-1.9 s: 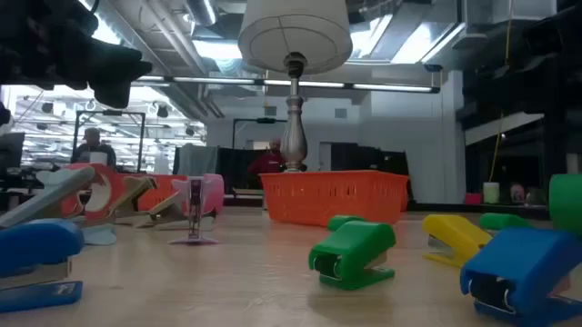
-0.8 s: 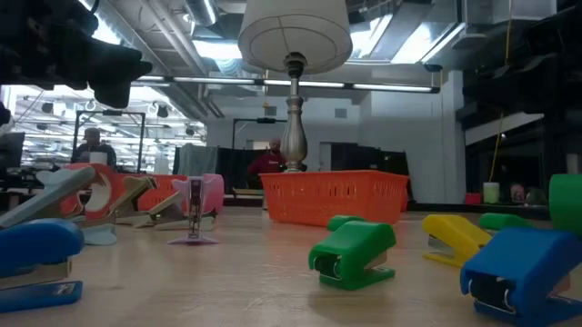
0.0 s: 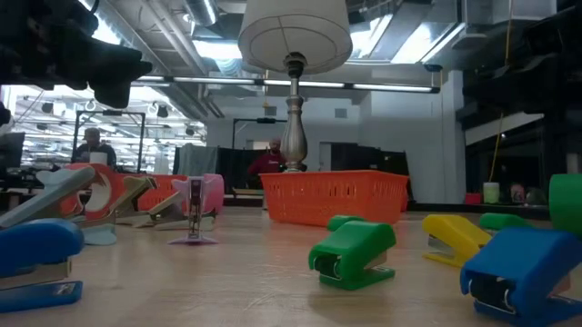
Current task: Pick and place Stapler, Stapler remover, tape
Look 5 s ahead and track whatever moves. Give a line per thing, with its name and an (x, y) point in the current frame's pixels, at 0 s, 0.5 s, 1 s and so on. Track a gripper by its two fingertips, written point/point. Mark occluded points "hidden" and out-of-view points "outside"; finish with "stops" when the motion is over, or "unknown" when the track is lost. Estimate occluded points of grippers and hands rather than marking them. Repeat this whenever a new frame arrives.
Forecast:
robot's left gripper: (150, 67)/(141, 59) (150, 67)/(141, 58) (150, 43)/(141, 33) (146, 17)/(137, 4) (158, 42)/(152, 30) (181, 58)/(180, 47) (156, 89)/(159, 80) (106, 138)/(115, 130) (85, 169)/(101, 163) (77, 184)/(90, 181) (83, 184)/(89, 182)

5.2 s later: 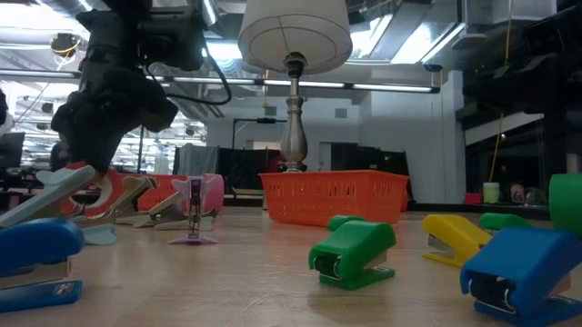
red tape roll: (88, 191) (106, 163) (130, 145) (140, 139) (144, 147) (146, 161) (145, 174) (136, 183) (132, 189) (132, 190) hidden
robot's left gripper: (88, 181)/(94, 179) (109, 155)/(116, 152) (130, 136)/(137, 132) (138, 133)/(145, 131) (137, 132)/(145, 132) (137, 150)/(146, 152) (141, 172)/(149, 175) (141, 178)/(150, 179) (125, 189)/(137, 190) (131, 187)/(142, 188) (156, 163)/(166, 164)

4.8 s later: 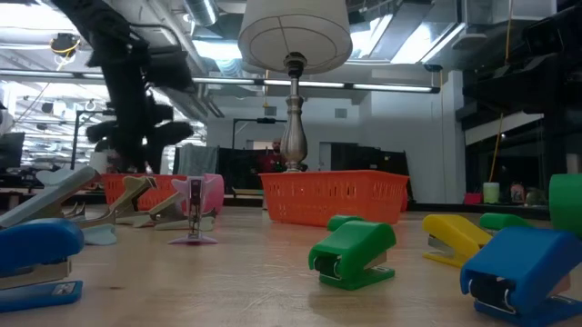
pink tape roll: (205, 194) (205, 194) (205, 194) (205, 194) (205, 194) (205, 194) (205, 194) (206, 185) (216, 138) (195, 129) (167, 131)
robot's left gripper: (147, 173)/(157, 174) (154, 163)/(164, 164) (216, 138)/(220, 135) (226, 131)/(220, 134) (232, 138)/(221, 140) (227, 166)/(206, 170) (217, 186)/(197, 189) (209, 187)/(200, 189) (219, 134)/(218, 134) (193, 107)/(198, 107) (159, 119)/(166, 120)

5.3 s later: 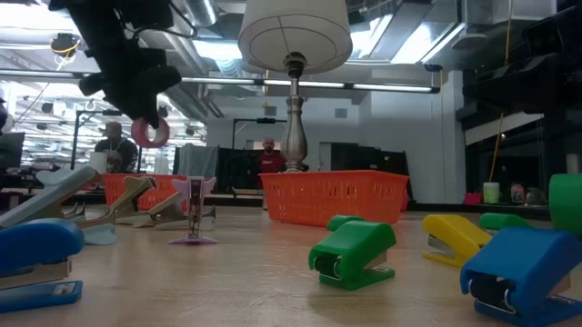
pink tape roll: (150, 132) (149, 150) (161, 159) (154, 178) hidden hidden hidden hidden hidden hidden hidden
robot's left gripper: (146, 127)/(154, 128) (143, 149)/(152, 149) (160, 154)/(169, 153) (152, 174)/(162, 175) (144, 179)/(154, 181) (143, 178)/(155, 181) (154, 168)/(167, 170) (182, 155)/(191, 154) (185, 151)/(181, 147) (151, 162)/(139, 157) (133, 186)/(114, 182)

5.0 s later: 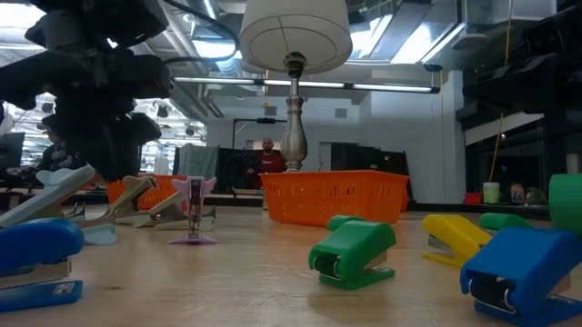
beige staple remover: (133, 201) (137, 201) (144, 200) (170, 171) (219, 151) (276, 151) (321, 154) (320, 171) (320, 179) hidden hidden
robot's left gripper: (133, 186)/(114, 182) (152, 217)/(130, 217) (150, 222)/(141, 222) (169, 194)/(165, 195) (231, 137)/(229, 136) (286, 143)/(285, 143) (329, 172)/(328, 174) (325, 192)/(323, 194) (327, 191)/(324, 193) (327, 211)/(325, 213) (336, 189)/(334, 192)

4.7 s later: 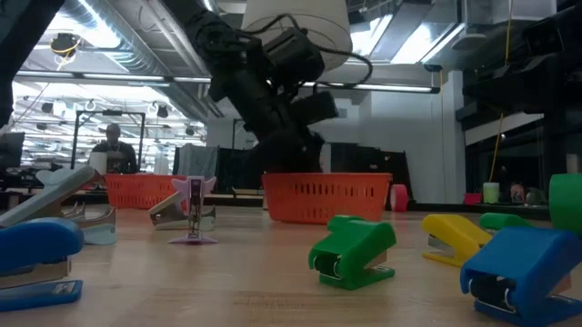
robot's left gripper: (330, 198)/(329, 201) (332, 194)/(329, 197) (322, 161)/(320, 163) (276, 111)/(275, 108) (215, 140)/(212, 136) (190, 140)/(183, 139) (159, 143)/(153, 142) (148, 176)/(144, 176) (157, 200)/(154, 199) (171, 221)/(169, 222) (175, 221)/(175, 221)

